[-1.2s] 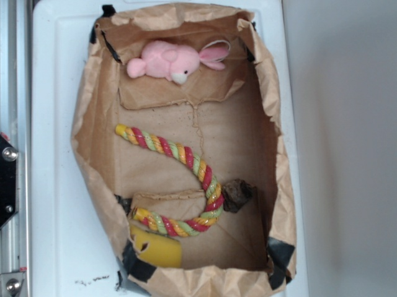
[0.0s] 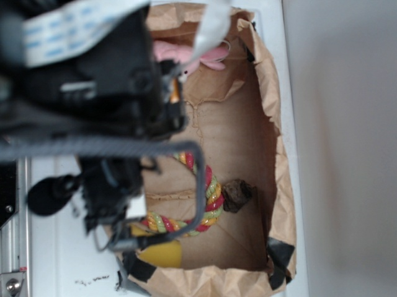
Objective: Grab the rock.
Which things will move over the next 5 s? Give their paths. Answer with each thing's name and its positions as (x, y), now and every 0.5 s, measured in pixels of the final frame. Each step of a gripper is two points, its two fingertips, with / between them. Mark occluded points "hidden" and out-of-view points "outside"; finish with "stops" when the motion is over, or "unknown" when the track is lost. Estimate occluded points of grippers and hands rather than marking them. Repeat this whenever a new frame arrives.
robot gripper: (131, 121)/(131, 195) (162, 121)/(162, 195) (170, 122)/(170, 195) (183, 127)/(183, 196) (203, 135)/(204, 203) (224, 143)/(226, 210) (236, 148)/(240, 214) (237, 148)/(241, 214) (231, 150)/(234, 214) (228, 156)/(230, 217) (234, 163)/(237, 221)

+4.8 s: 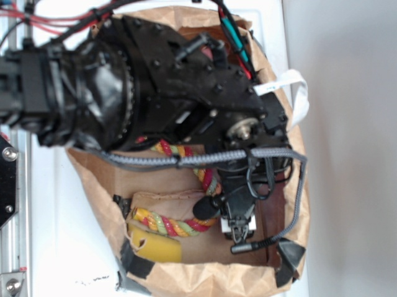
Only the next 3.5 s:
dark brown rock: hidden (236, 195) (236, 195) (236, 195) (236, 195) hidden (224, 187) hidden
multicolored twisted rope: (181, 186) (181, 186) (181, 186) (181, 186) (181, 186) (179, 186) (171, 187) (174, 185)
robot gripper: (230, 161)/(233, 220) (239, 165)/(243, 222) (247, 164)/(251, 218) (242, 169)/(246, 217) (238, 174)/(241, 216) (234, 180)/(236, 208) (226, 173)/(228, 203) (200, 157)/(202, 190)

